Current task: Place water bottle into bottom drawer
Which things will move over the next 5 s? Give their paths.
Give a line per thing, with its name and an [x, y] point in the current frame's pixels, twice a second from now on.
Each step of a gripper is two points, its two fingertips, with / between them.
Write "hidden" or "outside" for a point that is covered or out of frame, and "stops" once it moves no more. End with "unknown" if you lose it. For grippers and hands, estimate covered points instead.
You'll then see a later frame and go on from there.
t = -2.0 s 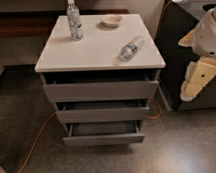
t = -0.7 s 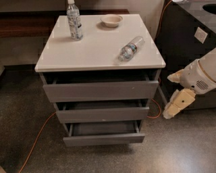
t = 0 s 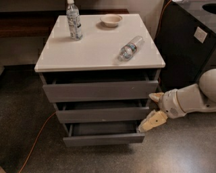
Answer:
robot gripper: [150, 96]/[140, 130] [142, 102]/[134, 139] [138, 108]/[132, 145] [135, 112]/[130, 149] [132, 117]/[128, 152] [128, 121]/[125, 154] [124, 124]/[122, 154] [122, 126]/[121, 154] [120, 127]/[120, 154] [120, 126]/[119, 151] [119, 128]/[118, 146]

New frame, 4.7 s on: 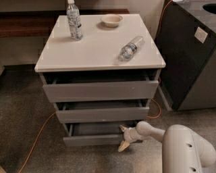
gray drawer: [104, 128] [104, 128] [104, 129] [104, 131] [104, 132] [104, 133] [104, 133] [104, 134] [104, 137] [104, 139] [104, 139]
robot gripper: [120, 126]/[119, 151] [118, 129]/[118, 144] [118, 133]/[118, 142] [118, 137]/[118, 144] [117, 139]/[118, 146] [117, 139]/[117, 146] [117, 140]/[117, 146] [117, 142]/[117, 148] [117, 147]/[118, 153] [119, 152]/[119, 156] [120, 153]/[120, 155]

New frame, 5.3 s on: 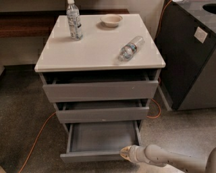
gray drawer: [104, 139] [104, 139] [104, 139] [104, 139] [104, 139] [104, 140] [104, 142] [105, 145] [105, 147] stops
robot gripper: [120, 152]/[120, 154] [120, 149]/[120, 151] [120, 145]/[120, 147] [119, 143]/[119, 145] [118, 145]/[119, 147] [118, 148]/[118, 150] [117, 151]/[117, 152] [116, 155]/[116, 157] [114, 157]/[115, 159] [113, 158]/[113, 160] [110, 155]/[110, 157]

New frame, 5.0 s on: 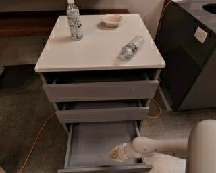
robot gripper: [110, 155]/[110, 157] [107, 148]/[108, 151] [104, 139]/[106, 150] [101, 129]/[105, 152] [100, 121]/[107, 154] [99, 111]/[108, 152] [97, 98]/[107, 142] [94, 93]/[106, 137] [90, 82]/[109, 131] [82, 77]/[110, 124] [83, 78]/[113, 124]

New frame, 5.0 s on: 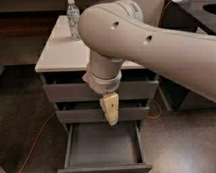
clear water bottle with red and blue label: [132, 48] [132, 48] [132, 48] [132, 48] [132, 48] [132, 48] [132, 48] [131, 48] [131, 48] [123, 44] [114, 44]
robot gripper: [83, 78]/[113, 124] [93, 63]/[123, 105] [103, 49]/[134, 85] [110, 37]/[141, 70] [113, 33]/[142, 64] [116, 29]/[142, 58] [119, 32]/[142, 58] [119, 38]/[140, 60] [122, 47]/[133, 57] [114, 43]/[124, 53] [105, 43]/[113, 54]

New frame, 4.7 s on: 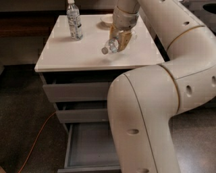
clear water bottle with red and blue label: [120, 42] [112, 46] [104, 58] [100, 72] [101, 83] [103, 96] [106, 109] [107, 113] [112, 115] [115, 118] [118, 125]
robot gripper: [110, 41]/[119, 51] [102, 44]/[110, 55] [96, 55]/[102, 67] [92, 69]/[97, 82] [93, 79]/[97, 93] [96, 92]/[98, 104] [99, 105]/[100, 116] [101, 111]/[101, 120] [106, 114]/[107, 123] [108, 117]/[109, 124] [112, 123]/[113, 131]

